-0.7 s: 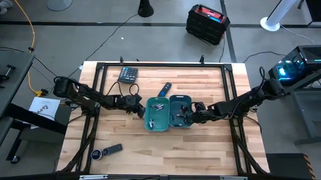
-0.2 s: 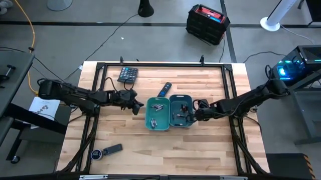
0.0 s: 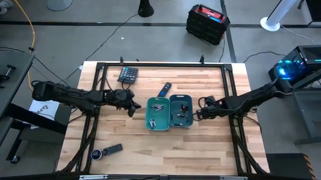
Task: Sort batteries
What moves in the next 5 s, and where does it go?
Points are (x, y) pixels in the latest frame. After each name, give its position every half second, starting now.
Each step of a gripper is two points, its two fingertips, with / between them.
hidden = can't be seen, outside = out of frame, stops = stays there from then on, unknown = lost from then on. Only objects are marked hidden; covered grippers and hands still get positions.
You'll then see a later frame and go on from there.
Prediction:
robot's left gripper: (141, 107)/(141, 107) (136, 104)/(136, 104) (133, 103)/(133, 103) (133, 103)/(133, 103) (130, 102)/(130, 102) (123, 100)/(123, 100) (125, 102)/(125, 102) stops
robot's right gripper: (202, 113)/(202, 113) (200, 98)/(200, 98) (200, 94)/(200, 94) (196, 95)/(196, 95) (196, 98)/(196, 98) (196, 101)/(196, 101) (203, 97)/(203, 97) (203, 98)/(203, 98) (203, 98)/(203, 98) (202, 100)/(202, 100) (202, 107)/(202, 107)

